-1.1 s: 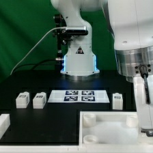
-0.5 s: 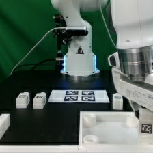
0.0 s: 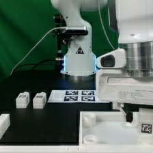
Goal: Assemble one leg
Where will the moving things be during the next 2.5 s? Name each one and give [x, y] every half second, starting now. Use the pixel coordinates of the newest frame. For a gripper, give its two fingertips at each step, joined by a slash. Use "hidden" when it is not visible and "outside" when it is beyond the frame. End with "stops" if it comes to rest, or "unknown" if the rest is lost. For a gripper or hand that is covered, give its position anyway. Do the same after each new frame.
white square tabletop: [117, 129] [117, 128] [117, 126] [116, 125] [114, 126] [113, 129]
white table leg with tags: [146, 126] [146, 126] [146, 127] [145, 127] [142, 126] [140, 126]
gripper: [133, 122]/outside [141, 123]/outside [144, 121]/[149, 128] [146, 121]/[142, 128] [146, 119]/[140, 131] outside/[150, 121]

